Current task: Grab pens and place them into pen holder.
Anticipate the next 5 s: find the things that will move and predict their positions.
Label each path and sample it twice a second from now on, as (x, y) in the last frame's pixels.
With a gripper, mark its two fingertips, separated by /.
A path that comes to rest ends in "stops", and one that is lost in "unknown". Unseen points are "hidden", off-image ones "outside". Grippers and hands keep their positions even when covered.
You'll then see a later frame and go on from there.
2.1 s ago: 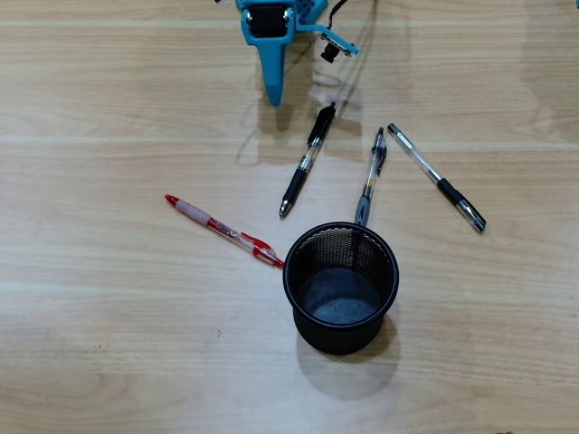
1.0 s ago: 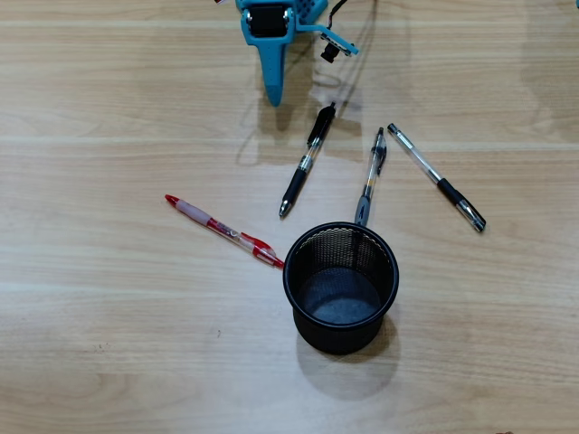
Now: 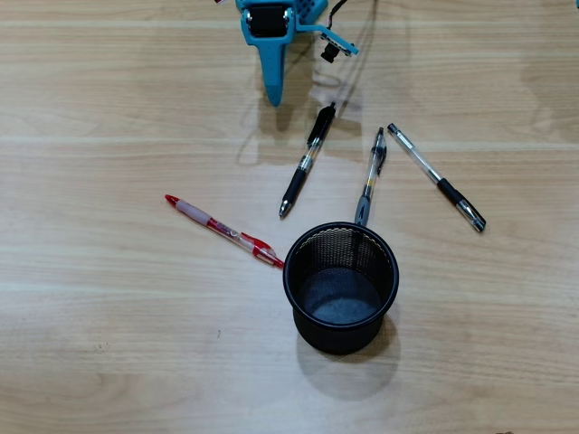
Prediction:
red pen: (225, 231) (225, 231) (225, 231) (225, 231) (225, 231) (225, 231) (225, 231) (225, 231) (224, 230) (220, 223) (216, 215)
blue robot gripper: (275, 106)/(277, 103) (273, 100)/(275, 98) (269, 95)/(271, 93) (261, 91)/(263, 89) (250, 84)/(255, 84) (240, 129)/(247, 127) (230, 193)/(238, 189) (227, 222)/(238, 213) (207, 226)/(229, 205) (206, 223)/(223, 205) (204, 220)/(217, 206)

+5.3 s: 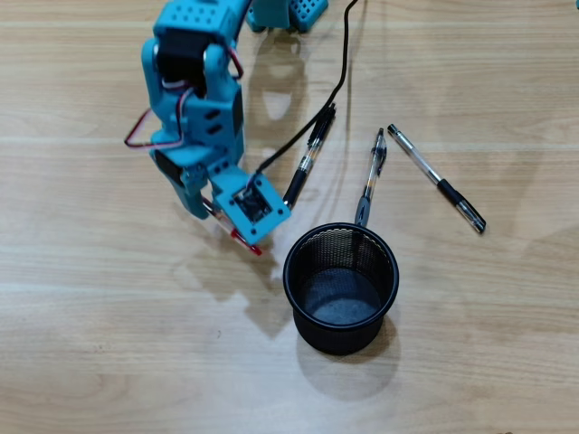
red pen: (214, 211) (274, 185) (335, 159) (350, 183) (336, 240) (327, 281) (326, 288) stops
blue robot gripper: (204, 218)/(214, 207) (263, 195)/(278, 186) (322, 172)/(343, 166) (338, 196)/(361, 191) (325, 250)/(347, 246) (312, 272)/(344, 265) (323, 218)/(337, 217) (302, 118)/(311, 118) (301, 90)/(311, 91) (306, 129)/(321, 129) (297, 149)/(321, 151)

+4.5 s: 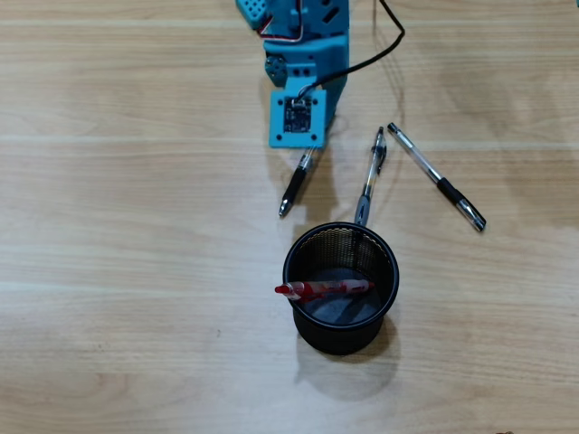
black retractable pen: (308, 160) (308, 160) (308, 160) hidden (302, 152) (298, 129) (295, 92) (303, 54) (333, 57) (359, 135) (344, 224)
blue robot gripper: (306, 129)/(321, 129) (297, 149)/(321, 151) (289, 163)/(319, 168) (287, 167)/(313, 174) (288, 165)/(306, 169) (285, 140)/(301, 142) (281, 101)/(301, 103) (281, 78)/(304, 80) outside (348, 139)/(375, 132) (332, 226)/(357, 221)

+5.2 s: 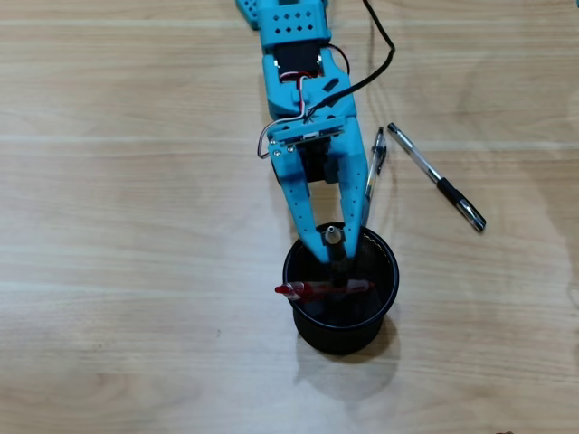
black retractable pen: (337, 260) (321, 307) (321, 305) stops
clear pen with grey grip: (370, 184) (370, 184) (370, 184) (370, 184) (370, 184) (370, 184) hidden hidden hidden (365, 156) (369, 145)
blue robot gripper: (326, 261)/(350, 257) (315, 267)/(354, 257) (332, 195)/(353, 191) (352, 144)/(362, 145) (371, 136)/(382, 137) (358, 166)/(381, 164) (347, 184)/(379, 181) (345, 192)/(379, 187) (350, 182)/(376, 179) (354, 172)/(373, 171) (361, 156)/(378, 153)

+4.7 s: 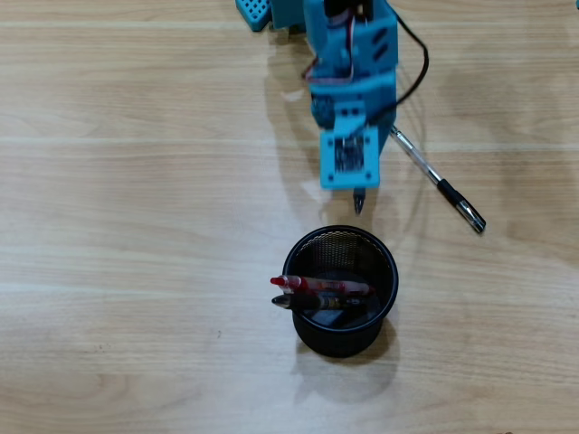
clear pen with grey grip: (365, 156) (372, 137) (379, 118) (377, 141) (338, 241) (332, 289) stops
blue robot gripper: (356, 168)/(372, 168) (364, 148)/(382, 144) (371, 127)/(392, 119) (366, 147)/(392, 140) (324, 244)/(350, 239) (308, 260)/(350, 250) (321, 207)/(344, 205) (353, 146)/(366, 147) (412, 114)/(421, 114) (446, 122)/(453, 119) (454, 138)/(461, 133)

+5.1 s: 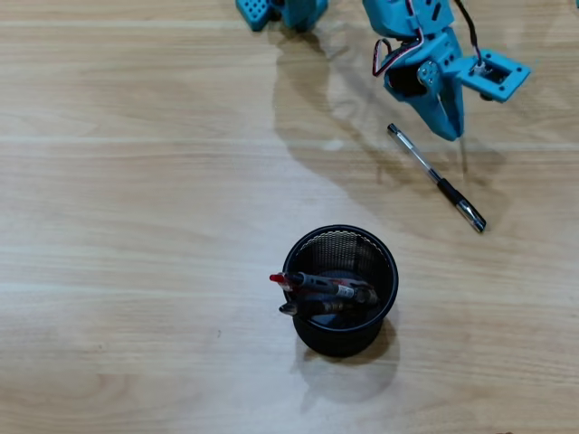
clear capped pen with black grip: (437, 178) (437, 178) (437, 178) (437, 178) (435, 174) (432, 169) (394, 128) (365, 100) (369, 122) (365, 146) (356, 178)
blue robot gripper: (452, 140)/(460, 136) (406, 162)/(428, 146) (410, 173)/(432, 156) (411, 179)/(433, 162) (414, 173)/(431, 161) (417, 165)/(428, 158) (379, 117)/(392, 111) (349, 84)/(364, 79) (350, 112)/(368, 108) (344, 140)/(363, 137) (338, 175)/(356, 172)

